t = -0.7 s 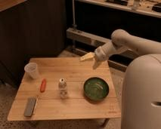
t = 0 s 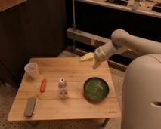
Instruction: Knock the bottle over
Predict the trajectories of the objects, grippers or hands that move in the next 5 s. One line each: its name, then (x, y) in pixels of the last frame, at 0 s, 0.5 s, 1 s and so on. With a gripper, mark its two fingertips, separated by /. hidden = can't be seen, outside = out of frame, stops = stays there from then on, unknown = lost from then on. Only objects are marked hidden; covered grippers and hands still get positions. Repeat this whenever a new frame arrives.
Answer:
robot's right gripper: (91, 68)/(79, 63) (91, 68)/(79, 63) (91, 68)/(79, 63) (84, 71)/(78, 69) (80, 71)/(79, 71) (76, 75)/(75, 75) (74, 77)/(73, 77) (72, 78)/(71, 78) (71, 79)/(70, 79) (67, 81)/(66, 81) (63, 83)/(62, 83)

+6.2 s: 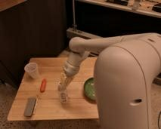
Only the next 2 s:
robot's right gripper: (63, 87)/(62, 87) (65, 87)/(64, 87) (69, 88)/(64, 89) (66, 88)/(65, 88) (64, 86)/(58, 88)

